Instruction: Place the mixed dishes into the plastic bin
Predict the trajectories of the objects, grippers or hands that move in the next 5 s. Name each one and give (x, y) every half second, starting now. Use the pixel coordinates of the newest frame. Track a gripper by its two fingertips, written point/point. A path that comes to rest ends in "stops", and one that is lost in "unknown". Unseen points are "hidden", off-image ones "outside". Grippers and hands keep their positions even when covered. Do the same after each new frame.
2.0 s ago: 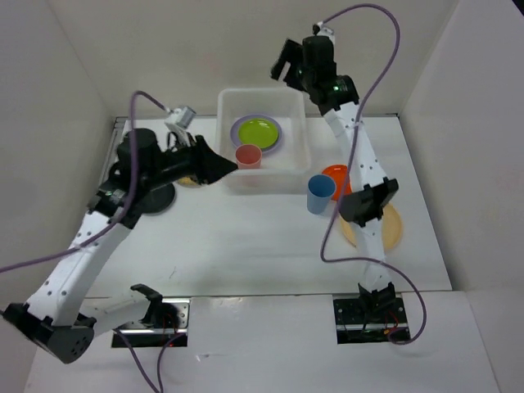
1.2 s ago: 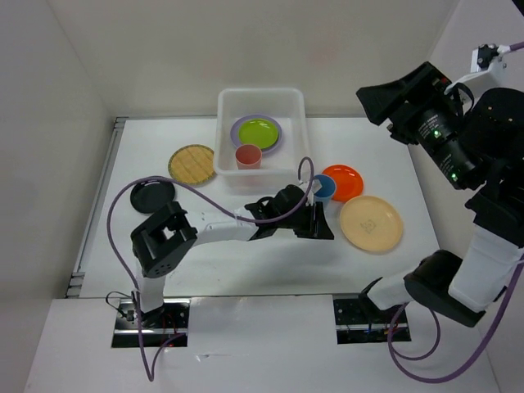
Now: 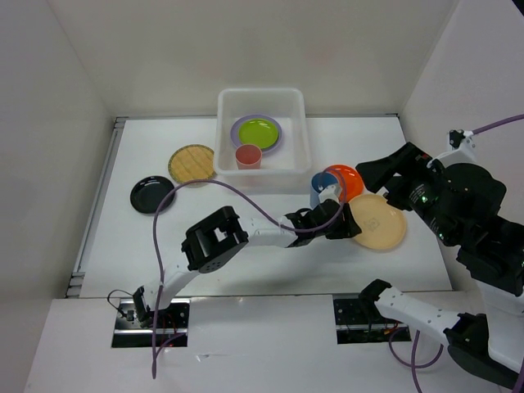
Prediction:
tan plastic plate: (375, 222) (377, 222) (381, 225) (385, 234) (386, 244) (378, 235) (354, 192) (285, 119) (262, 116) (259, 123) (257, 134)
blue cup: (323, 191) (325, 196) (313, 195) stops
robot's left gripper: (346, 232)/(360, 231) (351, 240)/(363, 240) (352, 241)/(358, 240) (354, 240)/(355, 240) (352, 240)/(352, 240) (347, 230)/(347, 230) (317, 178)/(317, 178) (236, 100)/(236, 100) (235, 123)/(235, 123) (232, 114)/(234, 113) (231, 117)/(236, 116)
robot's right gripper: (356, 161)/(379, 174) (357, 160)/(380, 172) (358, 160)/(380, 173) (356, 161)/(378, 173) (355, 161)/(377, 173) (377, 151)/(398, 164) (402, 145)/(421, 160) (384, 144)/(405, 158) (367, 146)/(390, 160) (316, 175)/(339, 187) (314, 187)/(329, 204)

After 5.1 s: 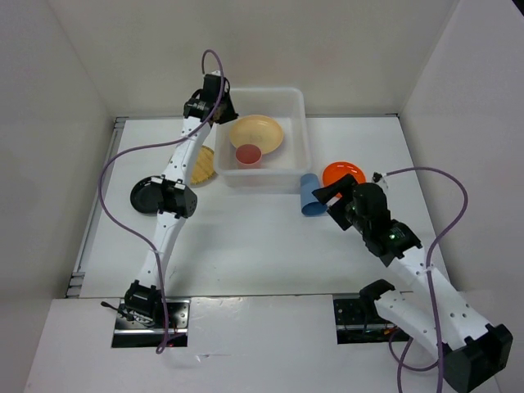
blue cup: (313, 195) (312, 195) (312, 195) (314, 193) (320, 190) (332, 187) (326, 166) (293, 140) (297, 152) (290, 157) (285, 158)
robot's left gripper: (231, 117)/(236, 115) (181, 27)/(189, 25) (173, 37)/(181, 36) (173, 41)/(180, 39) (170, 45)/(177, 43) (171, 51)/(179, 50) (170, 51)/(178, 50) (170, 52)/(178, 51) (175, 54)/(183, 53) (180, 56)/(187, 56) (180, 57)/(187, 56)
robot's right gripper: (315, 190)/(328, 208) (314, 194)/(322, 213) (310, 195)/(316, 211) (320, 191)/(322, 199) (325, 192)/(325, 192) (339, 189)/(339, 189) (330, 159)/(330, 159) (292, 130)/(292, 130) (290, 148)/(290, 148) (280, 153)/(280, 153) (272, 151)/(279, 151)

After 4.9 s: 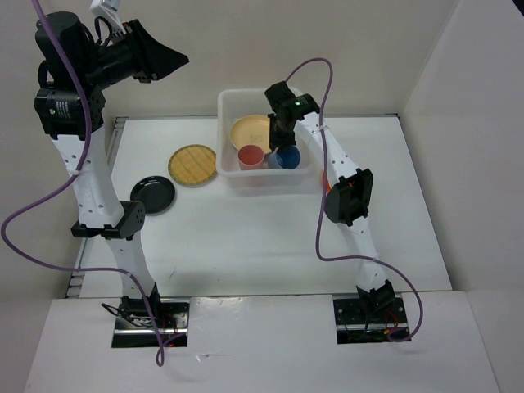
orange plate: (344, 179) (344, 179) (344, 179) (344, 179) (344, 179) (343, 178) (342, 175) (345, 163) (330, 142) (274, 116) (260, 127)
robot's left gripper: (180, 57)/(187, 56) (180, 58)/(188, 57) (181, 59)/(189, 59) (185, 61)/(192, 61) (184, 62)/(194, 62) (148, 66)/(162, 71) (136, 137)/(152, 138) (170, 189)/(182, 186) (173, 182)/(185, 180) (176, 182)/(188, 179) (181, 199)/(195, 194)
robot's right gripper: (273, 150)/(278, 151) (265, 146)/(282, 147) (296, 135)/(324, 141) (342, 181)/(354, 202) (347, 177)/(351, 197) (345, 178)/(347, 197) (345, 182)/(346, 190) (346, 187)/(346, 187) (359, 148)/(359, 148) (285, 116)/(285, 116) (270, 135)/(271, 135)

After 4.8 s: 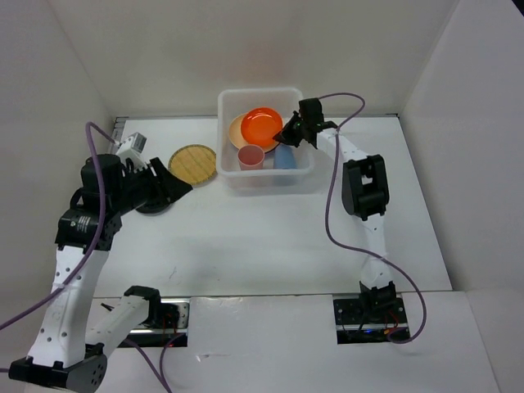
black plate: (153, 195) (153, 195) (153, 195) (153, 195) (153, 195) (153, 195) (149, 193) (140, 160) (197, 103) (247, 118) (258, 124)
robot's left gripper: (180, 188)/(192, 185) (182, 202)/(197, 195) (162, 205)/(171, 190) (158, 216)/(160, 203) (159, 222)/(160, 207) (158, 215)/(158, 203) (155, 211)/(155, 210) (128, 185)/(128, 185) (183, 120)/(183, 120) (236, 127)/(236, 127) (240, 124)/(246, 121)
robot's right gripper: (274, 137)/(274, 137) (254, 118)/(267, 125) (253, 85)/(276, 96) (254, 55)/(278, 65) (252, 57)/(275, 66) (254, 55)/(275, 64) (264, 50)/(285, 59) (268, 49)/(288, 58) (284, 41)/(306, 51) (314, 33)/(339, 46) (314, 37)/(340, 51)

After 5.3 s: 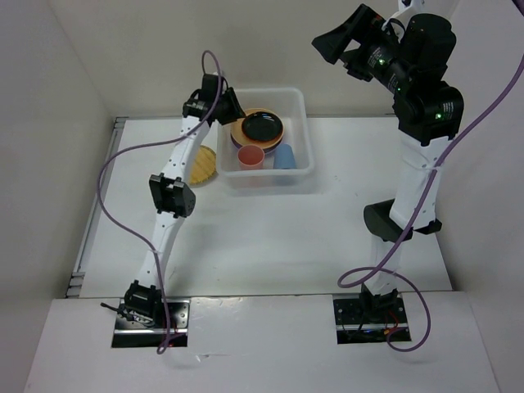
woven bamboo plate: (192, 165) (192, 165) (192, 165) (192, 165) (192, 165) (192, 164) (185, 136) (190, 72) (254, 106) (265, 118) (264, 123)
robot's left gripper: (236, 117)/(245, 113) (133, 86)/(153, 80) (174, 200)/(189, 189) (182, 191)/(188, 176) (186, 187)/(189, 176) (187, 179)/(187, 177) (172, 163)/(172, 163) (188, 89)/(188, 89) (247, 107)/(247, 107) (250, 127)/(252, 125) (244, 116)/(254, 109)
robot's right gripper: (314, 38)/(339, 52) (297, 46)/(323, 56) (273, 58)/(300, 66) (270, 61)/(298, 68) (270, 61)/(297, 68) (270, 61)/(298, 68) (272, 60)/(300, 67) (275, 58)/(303, 66) (283, 55)/(311, 63) (286, 54)/(315, 62) (293, 56)/(322, 66)

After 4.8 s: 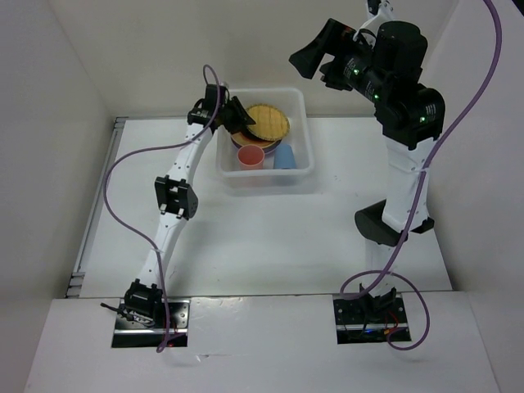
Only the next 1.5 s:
robot's left gripper: (247, 127)/(255, 121) (225, 68)/(243, 57) (130, 74)/(159, 77) (172, 194)/(192, 193)
robot's right gripper: (291, 55)/(320, 64) (300, 63)/(329, 73) (332, 126)/(361, 131) (296, 180)/(318, 184)

